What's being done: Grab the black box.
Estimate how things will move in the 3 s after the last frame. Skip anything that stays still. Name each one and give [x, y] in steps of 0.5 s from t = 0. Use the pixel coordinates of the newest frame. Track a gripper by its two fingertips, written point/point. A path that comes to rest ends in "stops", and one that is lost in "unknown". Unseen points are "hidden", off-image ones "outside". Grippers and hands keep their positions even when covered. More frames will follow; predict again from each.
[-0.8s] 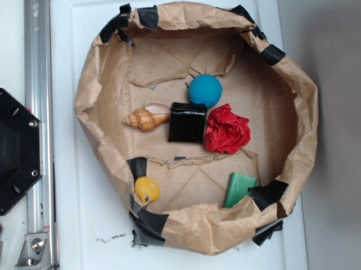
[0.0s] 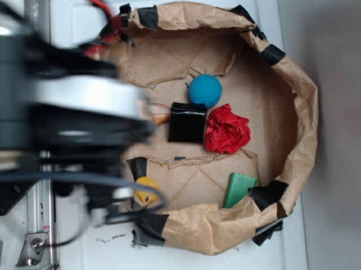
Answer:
robot gripper: [113, 169]/[116, 104] [117, 154]/[123, 90] [124, 152]/[130, 87] [174, 143]/[182, 85] [184, 140]/[191, 91] [187, 138]/[194, 95] [185, 135]/[192, 100]

